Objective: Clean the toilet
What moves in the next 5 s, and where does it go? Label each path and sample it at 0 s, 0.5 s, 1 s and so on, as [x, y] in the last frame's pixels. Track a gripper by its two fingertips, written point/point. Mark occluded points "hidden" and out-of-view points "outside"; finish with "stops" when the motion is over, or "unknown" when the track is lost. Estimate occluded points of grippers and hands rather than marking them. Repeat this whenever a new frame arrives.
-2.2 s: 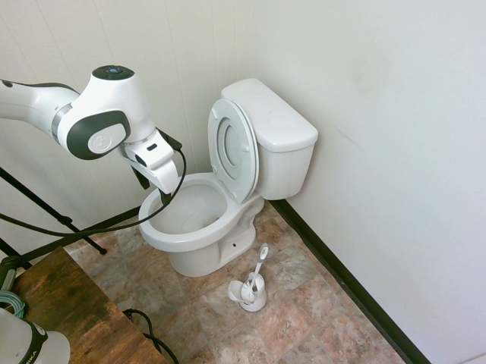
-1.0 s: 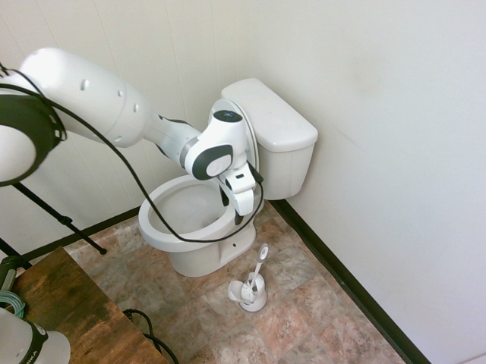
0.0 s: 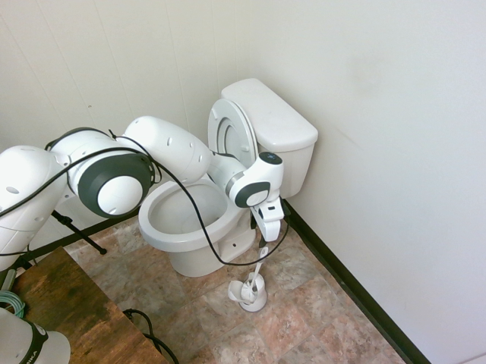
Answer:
white toilet brush: [254, 276] [254, 276] [254, 276] [254, 276] [254, 276] [255, 275] [254, 275] [253, 275] [249, 261] [238, 231] [222, 199]
robot gripper: [261, 247]/[253, 229] [265, 255]/[258, 237] [266, 260]/[260, 242] [266, 262]/[260, 245] [266, 260]/[261, 248] [264, 255]/[262, 251] [261, 257]/[259, 252] [259, 256]/[257, 252] [253, 238]/[250, 234] [237, 203]/[234, 199] [215, 167]/[212, 164]

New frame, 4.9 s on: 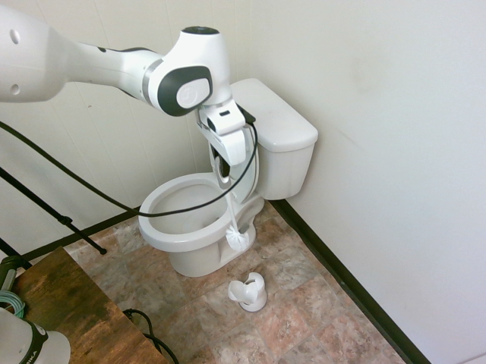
white toilet brush: [231, 209] [201, 178] [183, 169] [193, 178] [201, 186] [202, 192] [193, 196] [186, 206] [194, 211] [205, 205] [209, 197]
robot gripper: [226, 177]/[222, 174] [192, 146]/[188, 143] [175, 143]/[171, 140] [186, 154]/[183, 151] [195, 163]/[192, 161] [194, 169]/[191, 167] [183, 175]/[180, 173] [172, 188]/[169, 186] [180, 197]/[177, 194] [197, 189]/[194, 186] [202, 176]/[199, 174]

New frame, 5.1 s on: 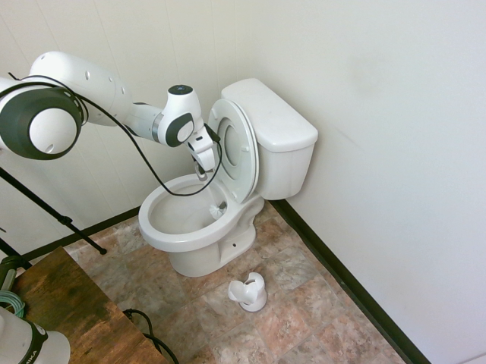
white toilet brush: [210, 196] [205, 189] [200, 186] [202, 188] [222, 200] [242, 213] [248, 231] [243, 251] [241, 260] [241, 267] [248, 268]
robot gripper: [203, 174]/[200, 172] [196, 169]/[193, 167] [188, 164]/[185, 162] [188, 163]/[185, 160] [209, 173]/[206, 170] [230, 184]/[227, 180] [239, 203]/[236, 199] [236, 226]/[233, 222] [238, 236]/[236, 232] [241, 244]/[238, 240] [251, 246]/[248, 242]

